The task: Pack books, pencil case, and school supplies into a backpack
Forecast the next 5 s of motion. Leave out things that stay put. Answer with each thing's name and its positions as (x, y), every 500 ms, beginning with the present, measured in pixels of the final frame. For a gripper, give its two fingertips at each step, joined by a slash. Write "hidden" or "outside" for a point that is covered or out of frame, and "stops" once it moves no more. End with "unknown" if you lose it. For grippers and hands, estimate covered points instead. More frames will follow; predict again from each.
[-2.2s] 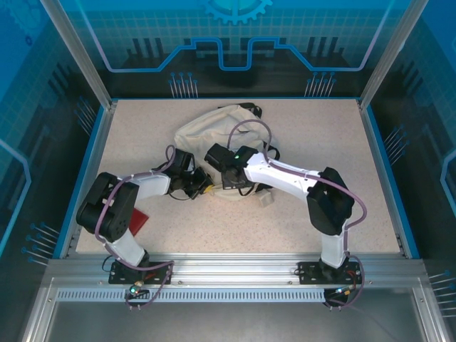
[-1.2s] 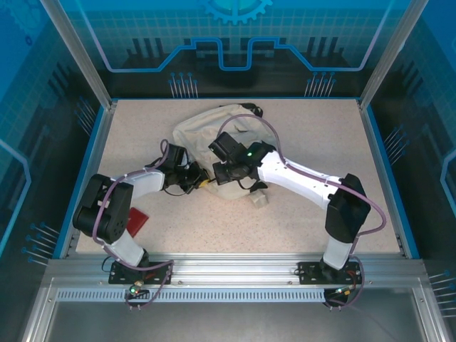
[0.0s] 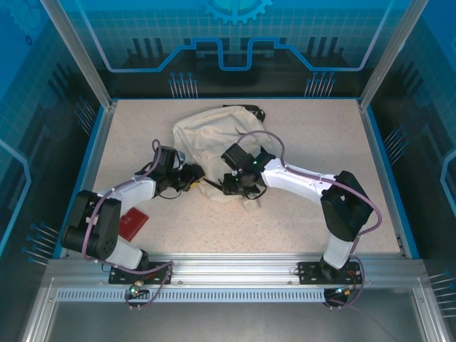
robot's left gripper: (199, 178)/(205, 172) (209, 192)/(217, 182) (214, 194)/(216, 191) (215, 194)/(216, 193) (215, 194)/(216, 192) (212, 192)/(216, 186) (212, 190)/(218, 179) (216, 187)/(216, 186) stops
robot's right gripper: (229, 188)/(235, 189) (227, 188)/(236, 188) (217, 179)/(228, 177) (214, 182)/(223, 180) (219, 185)/(220, 185) (224, 179)/(224, 179) (228, 182)/(228, 182) (234, 184)/(234, 184) (245, 184)/(245, 184) (227, 182)/(242, 182) (224, 188)/(238, 186)

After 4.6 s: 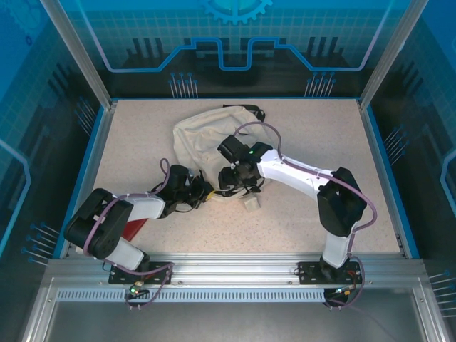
cream backpack: (223, 152) (223, 152) (223, 152) (223, 152) (223, 152) (223, 152) (223, 152) (222, 152) (222, 152) (221, 151) (214, 151)
robot's left gripper: (215, 188)/(216, 187) (215, 188)/(216, 187) (216, 188)/(216, 187) (216, 187)/(216, 186) (215, 188)/(216, 187) (211, 187)/(214, 181) (210, 186)/(210, 185) (209, 180)/(210, 179) (208, 180)/(208, 180) (205, 183)/(205, 183) (182, 172)/(183, 171)
robot's right gripper: (226, 183)/(242, 182) (223, 189)/(236, 187) (227, 192)/(231, 191) (221, 190)/(221, 190) (212, 190)/(212, 190) (220, 188)/(220, 188) (219, 189)/(219, 189) (205, 190)/(205, 190) (235, 183)/(235, 183) (255, 180)/(255, 180) (251, 169)/(251, 169)

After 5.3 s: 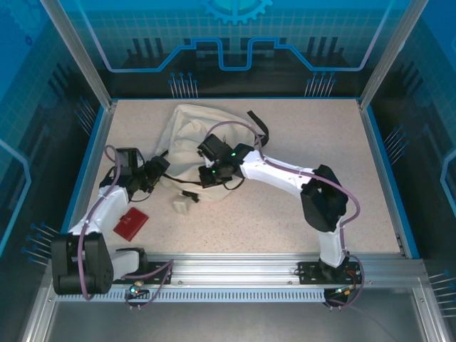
cream backpack: (207, 152) (202, 152) (200, 152) (200, 152) (199, 152) (197, 153) (195, 153) (196, 153) (209, 160) (228, 170) (228, 170)
robot's left gripper: (158, 176)/(167, 163) (170, 186)/(176, 173) (174, 179)/(175, 179) (174, 180)/(174, 179) (168, 186)/(174, 178) (173, 192)/(181, 177) (184, 188)/(184, 188) (183, 192)/(183, 191) (179, 181)/(190, 168) (209, 163)/(224, 157) (246, 155)/(259, 152)
robot's right gripper: (205, 179)/(205, 179) (191, 180)/(191, 180) (210, 183)/(210, 183) (230, 165)/(230, 165) (226, 170)/(226, 170) (201, 179)/(201, 179) (206, 181)/(206, 181) (219, 170)/(219, 170) (258, 173)/(258, 173) (265, 168)/(286, 173) (266, 151)/(287, 161)

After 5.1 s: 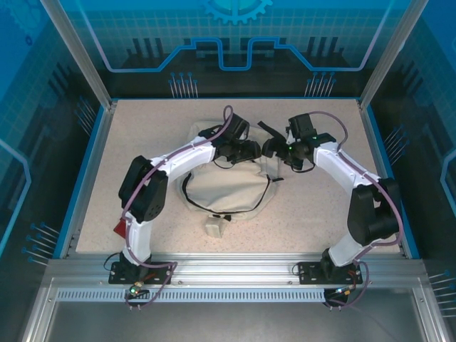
red wallet: (131, 224) (131, 224) (131, 224) (131, 224) (131, 224) (131, 224) (131, 224) (131, 224) (131, 224) (132, 223) (139, 215)
robot's left gripper: (248, 155)/(260, 152) (249, 152)/(259, 150) (246, 158)/(258, 156) (248, 162)/(256, 162) (252, 161)/(253, 161) (246, 154)/(247, 154) (239, 157)/(240, 157) (197, 157)/(198, 157) (167, 158)/(188, 149) (134, 209)/(155, 192) (147, 208)/(165, 192)
robot's right gripper: (267, 151)/(286, 161) (268, 154)/(284, 163) (269, 158)/(285, 166) (272, 163)/(287, 172) (273, 162)/(288, 171) (255, 154)/(268, 163) (259, 162)/(259, 162) (265, 162)/(265, 162) (256, 152)/(275, 158) (241, 163)/(263, 165) (238, 164)/(260, 165)

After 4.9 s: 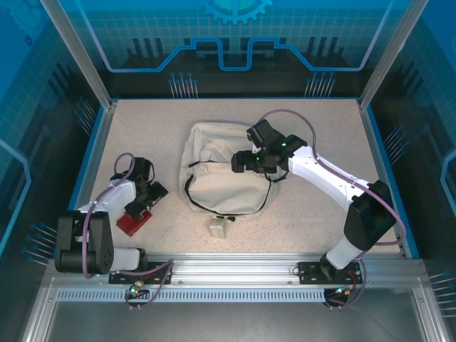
red wallet: (134, 220) (159, 195) (160, 194) (160, 188) (161, 182) (181, 165) (225, 146) (240, 151) (255, 161) (266, 171) (269, 171)
robot's left gripper: (144, 210)/(162, 194) (157, 187)/(175, 173) (152, 201)/(160, 192) (154, 205)/(161, 196) (159, 193)/(159, 193) (159, 159)/(159, 158) (217, 146)/(218, 146) (222, 145)/(231, 142) (207, 157)/(224, 155) (217, 169)/(233, 166) (225, 154)/(240, 151)
robot's right gripper: (238, 164)/(260, 166) (237, 164)/(259, 166) (233, 166)/(255, 167) (233, 167)/(254, 168) (232, 168)/(253, 169) (235, 160)/(256, 164) (240, 138)/(255, 146) (240, 145)/(241, 145) (260, 160)/(262, 161) (270, 170)/(273, 171) (274, 171)/(276, 172)

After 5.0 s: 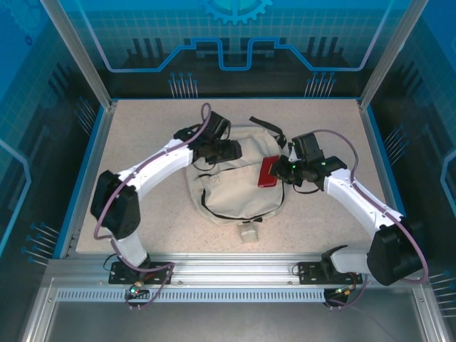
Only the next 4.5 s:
red wallet: (269, 171) (268, 173) (267, 176) (266, 177) (265, 177) (247, 178) (241, 170) (237, 166) (234, 170) (233, 171)
robot's left gripper: (225, 154)/(239, 151) (234, 163)/(245, 163) (231, 160)/(247, 161) (227, 155)/(243, 155) (234, 152)/(235, 152) (233, 146)/(234, 146) (233, 145)/(234, 145) (233, 146)/(233, 146) (233, 147)/(233, 147) (225, 144)/(237, 141)
robot's right gripper: (274, 171)/(276, 172) (274, 172)/(276, 174) (270, 176)/(273, 177) (271, 176)/(273, 177) (269, 176)/(272, 177) (251, 178)/(252, 179) (245, 162)/(246, 164) (241, 163)/(244, 170) (233, 164)/(234, 165) (234, 164)/(241, 172)

